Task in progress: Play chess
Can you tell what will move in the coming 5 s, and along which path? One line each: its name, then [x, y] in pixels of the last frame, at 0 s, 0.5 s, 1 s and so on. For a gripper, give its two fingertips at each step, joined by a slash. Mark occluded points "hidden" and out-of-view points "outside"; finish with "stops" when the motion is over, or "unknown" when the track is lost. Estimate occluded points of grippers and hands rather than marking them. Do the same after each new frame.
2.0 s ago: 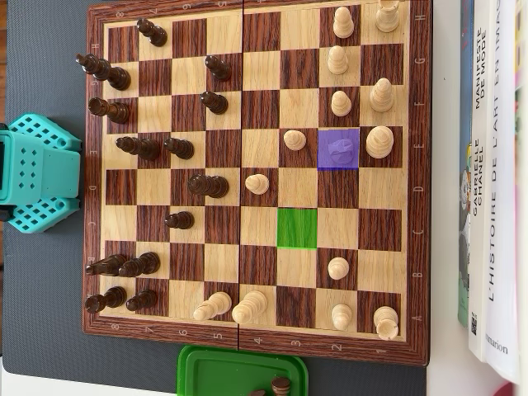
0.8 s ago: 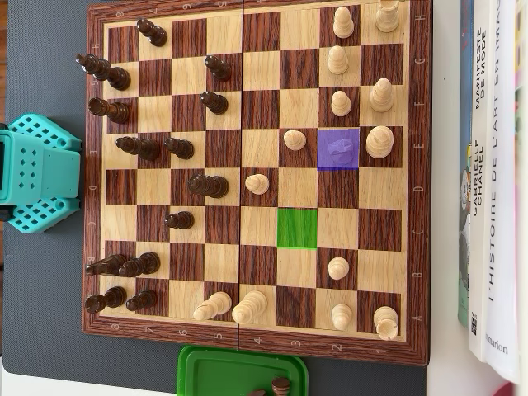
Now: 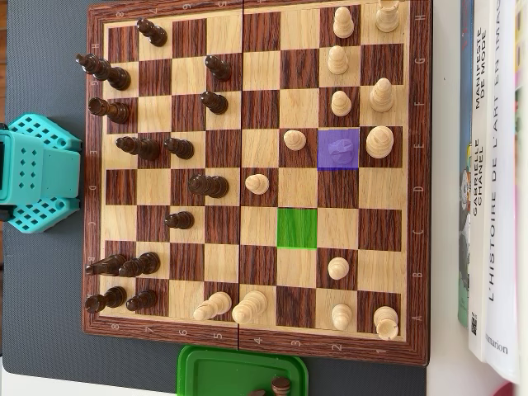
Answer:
gripper: outside outside outside outside [204, 90]/[203, 111] [268, 111]/[269, 128] [297, 123]/[298, 139] [327, 129]/[328, 143] [334, 135]/[335, 148] [342, 134]/[343, 148] [342, 135]/[342, 148]

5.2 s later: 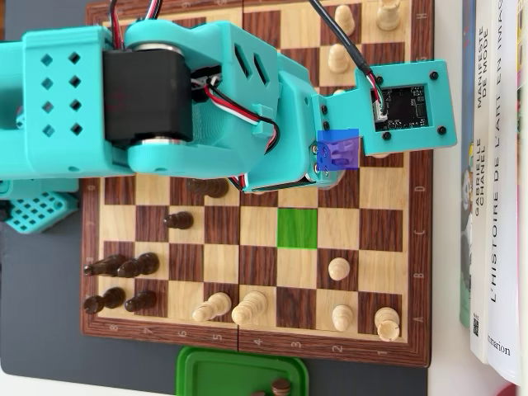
white chess knight: [341, 151] [341, 151] [341, 151] [341, 151] [341, 151] [342, 151] [343, 151] [345, 151] [319, 172] hidden hidden
gripper: [339, 138]/[340, 150] [347, 136]/[348, 149] [343, 139]/[344, 152] [343, 139]/[344, 151] [343, 139]/[344, 151] [343, 139]/[343, 144] [344, 138]/[344, 138] [345, 141]/[345, 141] [320, 151]/[320, 151] [315, 212]/[315, 212] [294, 220]/[294, 220]

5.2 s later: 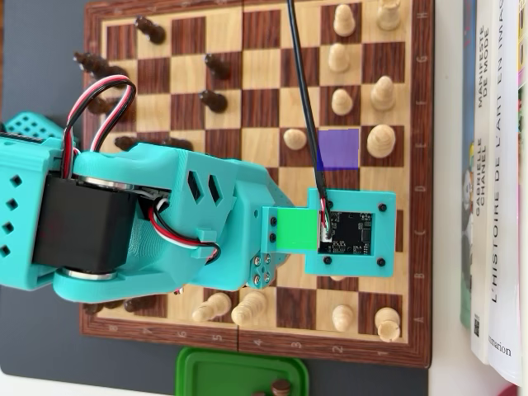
gripper: [294, 220]/[294, 220] [293, 221]/[293, 221] [299, 222]/[299, 222] [299, 222]/[299, 228] [299, 221]/[299, 237] [300, 221]/[299, 239] [302, 225]/[301, 243] [276, 223]/[275, 243] [264, 219]/[261, 244] [183, 159]/[175, 198] outside

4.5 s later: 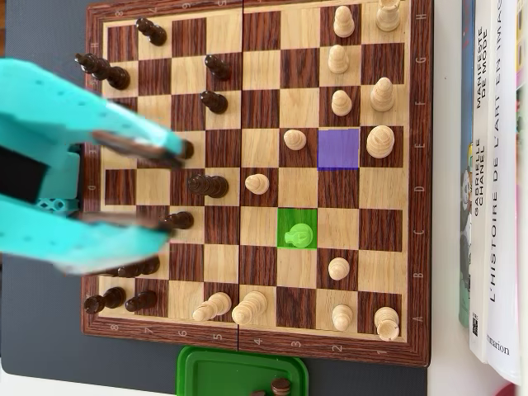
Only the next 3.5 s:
gripper: [183, 159]/[175, 198] outside outside outside outside stops

